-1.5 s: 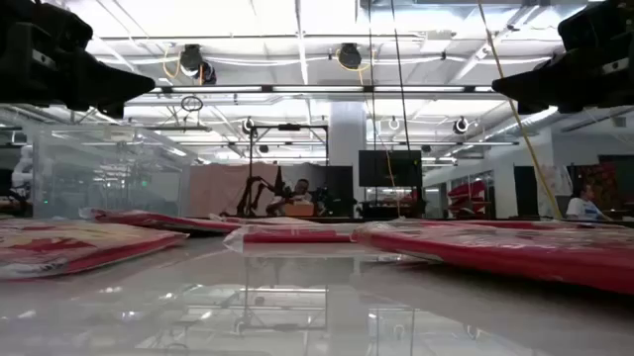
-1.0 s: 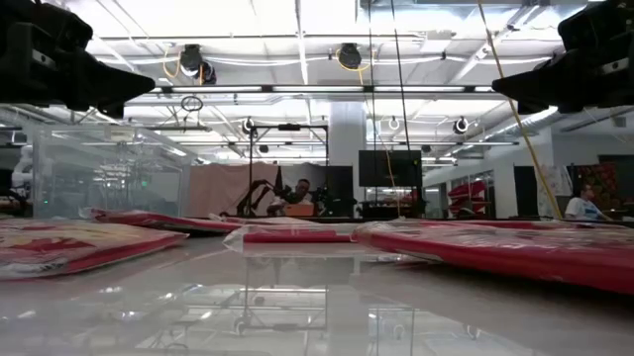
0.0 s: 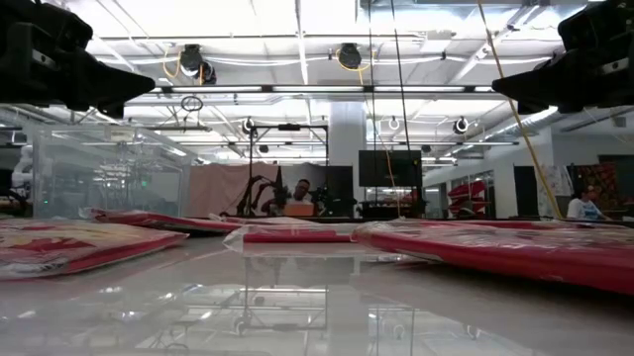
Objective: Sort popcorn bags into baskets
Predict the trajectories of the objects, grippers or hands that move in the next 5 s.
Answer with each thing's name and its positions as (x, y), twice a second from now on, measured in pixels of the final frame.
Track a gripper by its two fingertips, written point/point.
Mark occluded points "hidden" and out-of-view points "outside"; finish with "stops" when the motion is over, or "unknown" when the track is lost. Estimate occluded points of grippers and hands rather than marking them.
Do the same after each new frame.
robot's left gripper: (153, 87)/(151, 86) (153, 87)/(151, 85) (153, 87)/(151, 86) (153, 87)/(151, 86) (153, 87)/(151, 85) (153, 85)/(151, 84) (153, 82)/(151, 81) (153, 82)/(151, 80) (153, 83)/(151, 82) (152, 48)/(150, 46) (164, 16)/(163, 15)
robot's right gripper: (499, 97)/(499, 97) (499, 98)/(498, 98) (498, 98)/(498, 98) (498, 97)/(498, 97) (496, 74)/(496, 74) outside outside outside (379, 53)/(379, 53) (358, 128)/(358, 128) (367, 159)/(367, 159)

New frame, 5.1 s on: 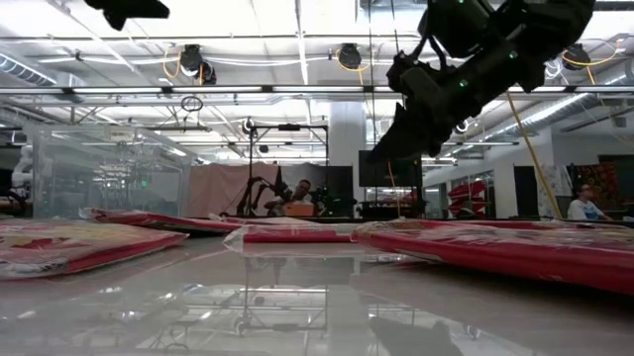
red popcorn bag: (396, 227) (396, 227) (396, 227) (396, 227) (396, 227) (395, 227) (390, 227) (380, 219) (365, 203) (356, 193) (342, 176)
robot's left gripper: (174, 22)/(173, 20) (198, 84)/(197, 83) (212, 86)/(212, 85) (234, 86)/(233, 85) (255, 109)/(254, 109) (255, 113)/(255, 112) (255, 113)/(255, 112) (255, 113)/(255, 112) (259, 117)/(255, 114) (296, 139)/(295, 155) (313, 162)/(312, 168)
robot's right gripper: (369, 161)/(369, 161) (410, 189)/(410, 189) (410, 186)/(413, 186) (432, 200)/(434, 198) (416, 185)/(413, 181) (399, 233)/(386, 221) (391, 248)/(390, 246) (351, 198)/(351, 198) (330, 165)/(330, 165) (313, 136)/(313, 136) (310, 130)/(310, 130)

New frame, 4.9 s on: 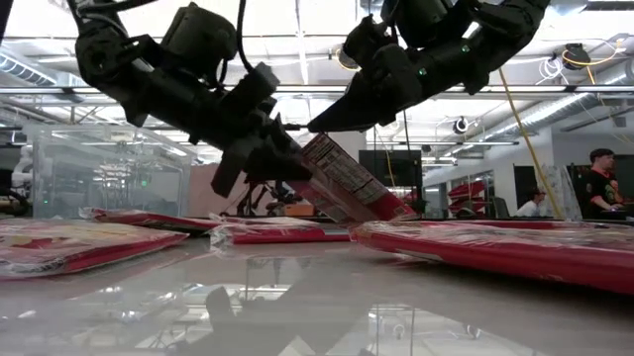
red popcorn bag: (349, 186) (314, 135) (280, 84) (255, 61) (232, 45) (204, 28) (173, 22) (159, 66) (153, 78) (141, 107) (130, 149)
robot's left gripper: (313, 162)/(310, 174) (290, 124)/(289, 125) (248, 59)/(248, 60) (204, 24)/(202, 26) (200, 31)/(199, 34) (187, 18)/(187, 20) outside (153, 42)/(154, 42) (167, 46)/(167, 47) (134, 82)/(134, 82) (129, 127)/(127, 130)
robot's right gripper: (309, 129)/(309, 129) (346, 112)/(346, 114) (363, 96)/(364, 100) (333, 84)/(337, 92) (316, 79)/(323, 85) (316, 87)/(322, 92) (319, 100)/(325, 102) (319, 99)/(325, 101) (321, 105)/(326, 107) (323, 108)/(327, 110) (321, 103)/(327, 109)

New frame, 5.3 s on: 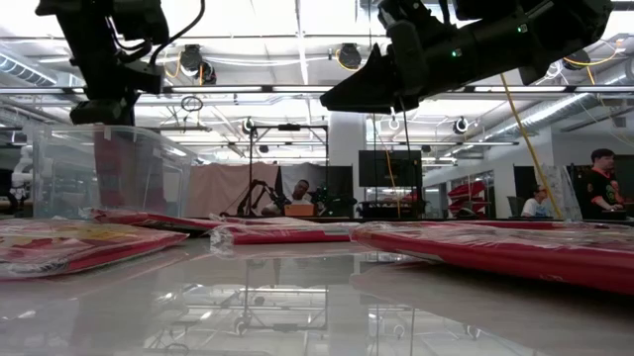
red popcorn bag: (130, 170) (127, 182) (125, 184) (126, 183) hidden hidden hidden hidden hidden hidden hidden
robot's left gripper: (134, 138)/(132, 141) (132, 147)/(129, 150) (127, 151)/(124, 153) (130, 143)/(122, 151) (130, 113)/(128, 119) (174, 101)/(175, 101) (202, 106)/(200, 105) (195, 136)/(194, 135) (205, 147)/(205, 147) (208, 151)/(208, 152) (204, 150)/(203, 149)
robot's right gripper: (321, 104)/(327, 108) (321, 101)/(327, 105) (327, 97)/(330, 102) (328, 99)/(331, 105) (328, 101)/(332, 108) (325, 111)/(333, 118) (305, 144)/(315, 148) (309, 211)/(313, 207) (313, 224)/(319, 218) (313, 233)/(315, 232) (302, 209)/(302, 209)

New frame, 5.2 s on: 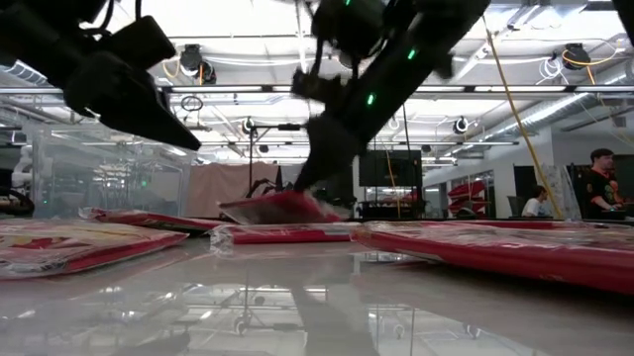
red popcorn bag: (281, 210) (287, 216) (287, 216) (287, 216) (287, 216) (287, 216) (288, 216) (294, 216) (301, 213) (293, 180) (297, 165)
robot's left gripper: (198, 146)/(195, 145) (202, 131)/(192, 132) (209, 132)/(205, 133) (212, 166)/(211, 171) (213, 174)/(212, 182) (222, 169)/(222, 175) (241, 179)/(240, 183) (235, 216)/(233, 222) (239, 225)/(238, 231) (245, 138)/(246, 139) (246, 99)/(244, 89)
robot's right gripper: (298, 185)/(298, 185) (323, 141)/(323, 141) (328, 179)/(329, 178) (326, 183)/(329, 180) (329, 193)/(330, 189) (333, 209)/(347, 216) (338, 208)/(355, 223) (337, 207)/(361, 230) (333, 199)/(340, 207) (335, 156)/(335, 156) (346, 142)/(346, 142)

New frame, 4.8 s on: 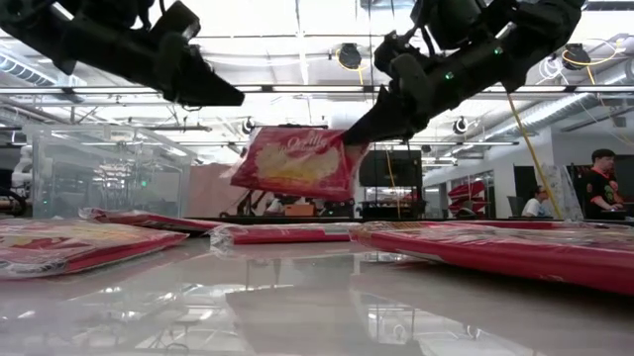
red popcorn bag: (296, 163) (299, 167) (301, 167) (295, 148) (281, 106) (282, 35) (289, 2) (288, 20) (284, 53) (280, 81) (280, 88)
robot's left gripper: (242, 102)/(243, 97) (251, 106)/(247, 93) (263, 131)/(259, 124) (268, 130)/(268, 130) (245, 79)/(245, 79) (242, 8)/(242, 7) outside outside (211, 16)/outside (227, 67)/(227, 48) (256, 84)/(256, 72)
robot's right gripper: (344, 140)/(344, 140) (346, 141)/(346, 141) (344, 139)/(344, 139) (343, 136)/(343, 135) (345, 134)/(355, 136) (307, 53)/(316, 73) outside/(290, 12) (283, 4)/(284, 6) (291, 69)/(292, 70) (296, 94)/(296, 95) (299, 106)/(300, 106)

